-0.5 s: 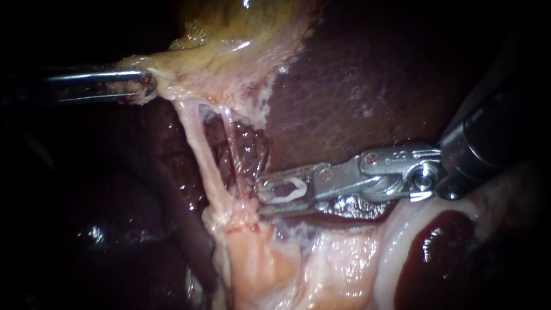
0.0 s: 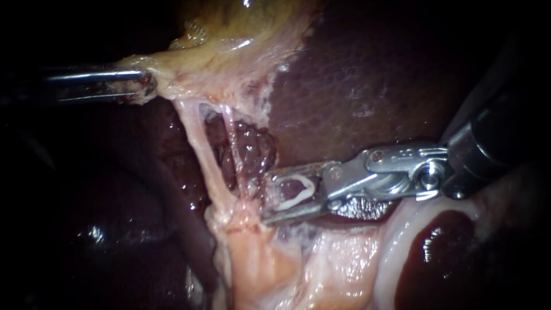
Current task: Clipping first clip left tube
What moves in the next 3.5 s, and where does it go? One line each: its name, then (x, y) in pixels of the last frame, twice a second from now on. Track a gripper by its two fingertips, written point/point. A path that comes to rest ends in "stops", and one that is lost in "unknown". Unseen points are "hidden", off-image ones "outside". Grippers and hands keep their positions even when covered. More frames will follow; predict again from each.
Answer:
white surgical clip: (293, 191) (279, 193) (265, 195) (251, 197) (235, 198) (219, 199) (207, 214) (199, 230)
thick pale pink tube: (205, 157) (205, 157) (205, 158) (205, 158) (204, 158) (204, 158) (199, 164) (194, 170)
right gripper: (264, 178)/(263, 221) (249, 179)/(246, 226) (234, 179)/(228, 230) (220, 180)/(211, 231) (206, 182)/(196, 230) (192, 183)/(181, 228) (179, 201)/(171, 244) (169, 218)/(164, 260)

